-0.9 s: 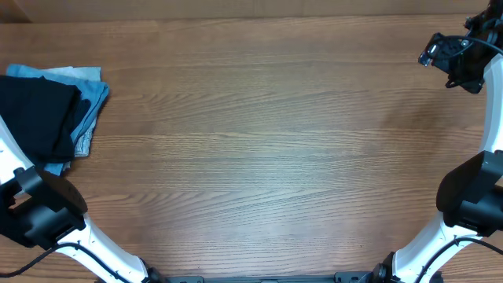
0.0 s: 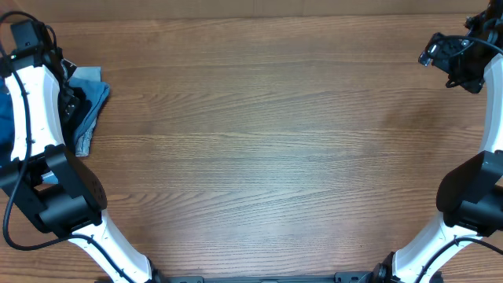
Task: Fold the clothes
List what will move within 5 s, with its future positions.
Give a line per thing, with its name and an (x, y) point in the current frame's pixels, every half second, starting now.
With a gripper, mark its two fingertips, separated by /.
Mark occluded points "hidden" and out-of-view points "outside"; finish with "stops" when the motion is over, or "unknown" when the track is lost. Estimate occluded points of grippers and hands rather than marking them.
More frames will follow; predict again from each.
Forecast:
dark blue garment: (6, 122) (32, 114) (52, 108) stops
robot's left gripper: (20, 99)/(59, 117) (29, 60)/(52, 69) (18, 116)/(20, 115) outside (61, 109)/(61, 108) (34, 118)/(35, 118) outside/(21, 26) outside/(25, 25) stops
robot's right gripper: (420, 63)/(458, 79) (420, 63)/(458, 79) (420, 63)/(458, 79) (420, 63)/(458, 79) (420, 63)/(458, 79) (420, 63)/(458, 79) (420, 63)/(458, 79) (420, 63)/(458, 79) (419, 58)/(458, 74) (392, 166)/(456, 147) (346, 160)/(389, 146)

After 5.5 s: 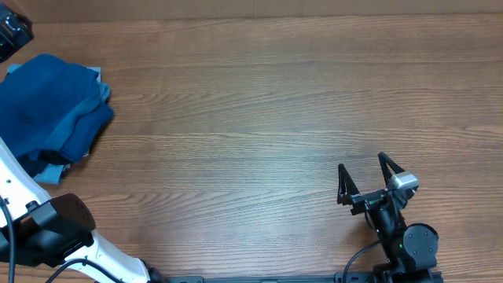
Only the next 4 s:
robot's left gripper: outside/(26, 25) outside/(26, 25) outside/(23, 23) (21, 160)/(78, 130) (100, 149)/(141, 138) (124, 164)/(164, 159) (131, 164)/(175, 168) stops

